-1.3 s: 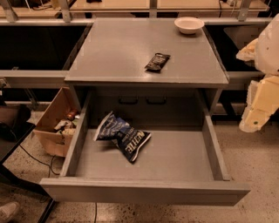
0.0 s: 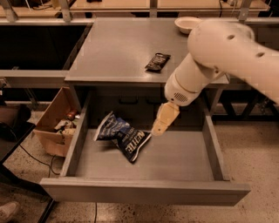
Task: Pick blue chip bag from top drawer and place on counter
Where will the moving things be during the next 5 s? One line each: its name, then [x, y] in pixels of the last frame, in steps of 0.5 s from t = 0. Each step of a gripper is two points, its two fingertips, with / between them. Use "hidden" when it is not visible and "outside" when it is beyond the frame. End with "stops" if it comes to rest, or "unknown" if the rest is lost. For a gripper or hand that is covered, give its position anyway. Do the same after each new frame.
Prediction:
blue chip bag: [123, 136] [123, 136] [123, 136] [122, 137] [124, 139] [122, 139] [111, 122] [97, 72] [75, 53] [69, 45] [69, 37]
robot gripper: [156, 133]/[168, 93] [134, 140]/[146, 106] [122, 145]/[133, 116] [117, 144]/[126, 122] [117, 140]/[121, 133] [116, 140]/[120, 133] [105, 123]/[109, 117] [89, 75]/[92, 68] [68, 58]/[70, 51] [65, 48]/[66, 41] [65, 38]/[67, 32]

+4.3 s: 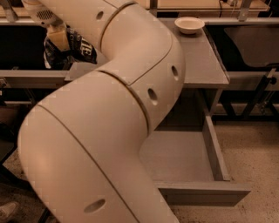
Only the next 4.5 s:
blue chip bag: [69, 48] [69, 40] [80, 40] [94, 43] [104, 48] [104, 49] [104, 49] [105, 52] stops
robot gripper: [65, 51]/[66, 44] [65, 41]/[67, 35] [76, 39]/[78, 33] [89, 41]/[92, 35] [98, 45]/[101, 40] [98, 45]/[101, 40] [98, 46]/[102, 39] [91, 53]/[106, 32] [91, 39]/[111, 15] [95, 23]/[115, 1]

